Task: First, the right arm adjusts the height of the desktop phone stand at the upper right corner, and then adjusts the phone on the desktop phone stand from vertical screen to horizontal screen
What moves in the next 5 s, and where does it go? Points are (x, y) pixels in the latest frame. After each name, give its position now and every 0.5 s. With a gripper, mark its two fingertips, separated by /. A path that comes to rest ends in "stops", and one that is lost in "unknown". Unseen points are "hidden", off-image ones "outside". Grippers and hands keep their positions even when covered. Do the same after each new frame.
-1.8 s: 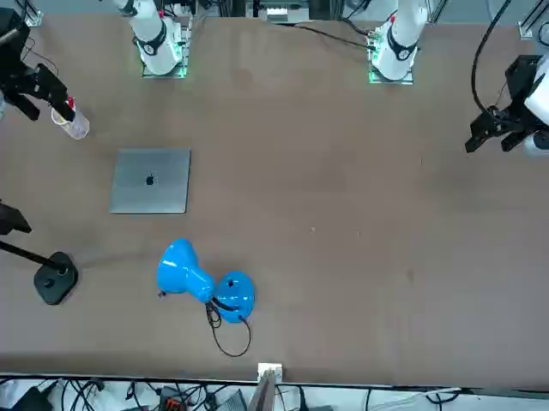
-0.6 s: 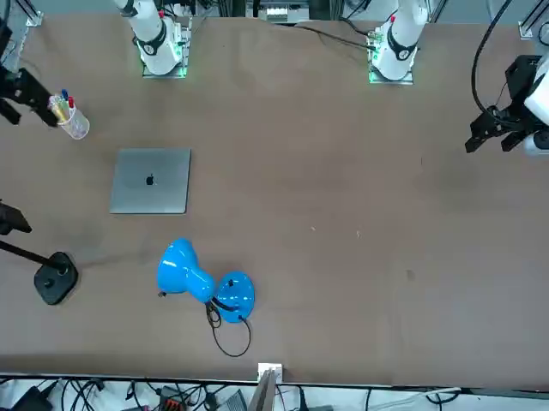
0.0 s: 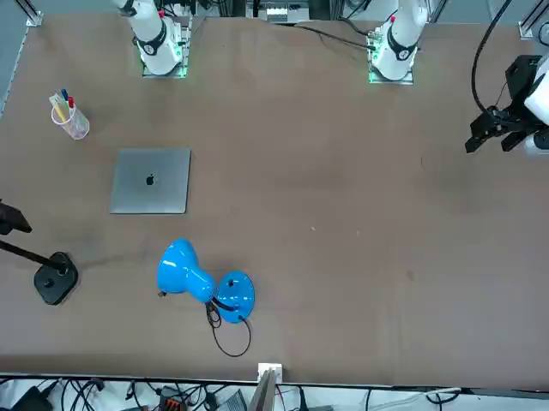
black smartphone: (7, 216) (7, 216) (7, 216) (7, 216) (7, 216) (7, 216) (7, 216) (7, 216) (8, 216) (11, 219) (20, 225)

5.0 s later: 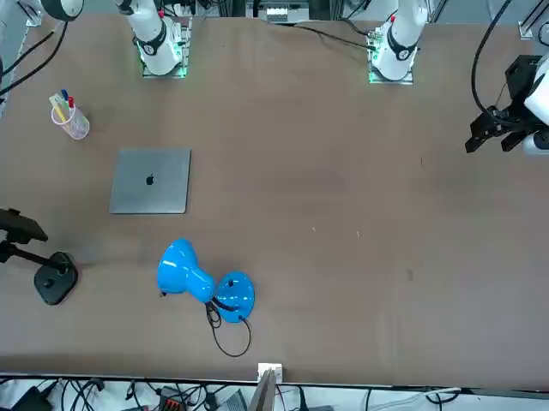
black smartphone: (20, 225) (26, 229) stops
left gripper: (8, 244)/(3, 259) (15, 247)/(9, 263) (17, 250)/(12, 266) (21, 249)/(17, 267) (20, 249)/(14, 266) (21, 245)/(15, 264) (32, 238)/(27, 260) (43, 235)/(37, 257) (46, 236)/(40, 257) (50, 236)/(42, 256) (42, 232)/(34, 254)

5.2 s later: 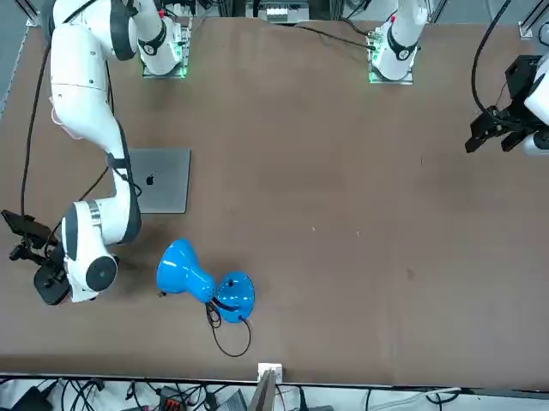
left gripper: (40, 229)/(31, 253) (32, 220)/(21, 247) (31, 220)/(22, 243) (31, 219)/(22, 242) (31, 218)/(22, 242) (30, 218)/(23, 241) (28, 219)/(25, 242) (26, 220)/(26, 242) (25, 221)/(26, 242) (23, 222)/(28, 240) (22, 224)/(31, 239)

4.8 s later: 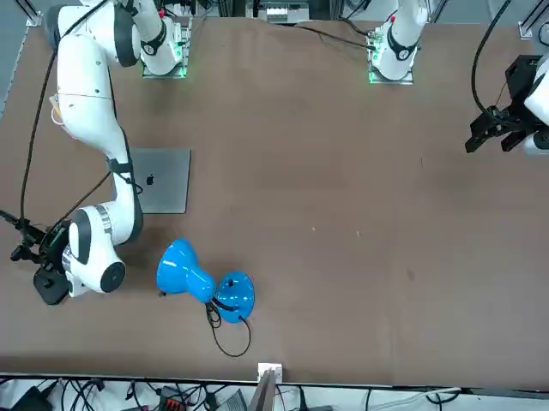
left gripper: (22, 223)/(29, 240) (21, 226)/(33, 238) (22, 228)/(36, 236) (23, 231)/(39, 233) (23, 234)/(41, 229) (24, 235)/(42, 227) stops

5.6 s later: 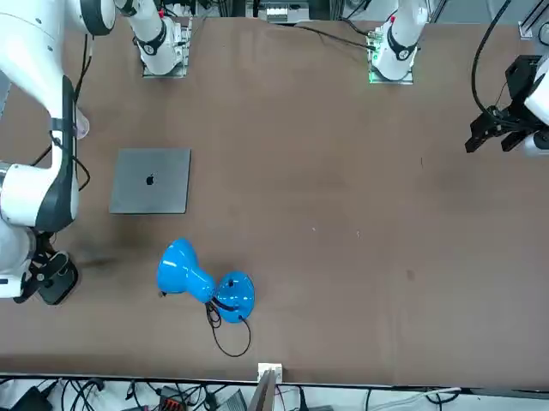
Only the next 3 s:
left gripper: (26, 235)/(42, 223) (21, 235)/(45, 222) (16, 237)/(45, 220) (10, 238)/(41, 218) (0, 212)/(38, 199) (0, 180)/(36, 175) (8, 159)/(47, 155)

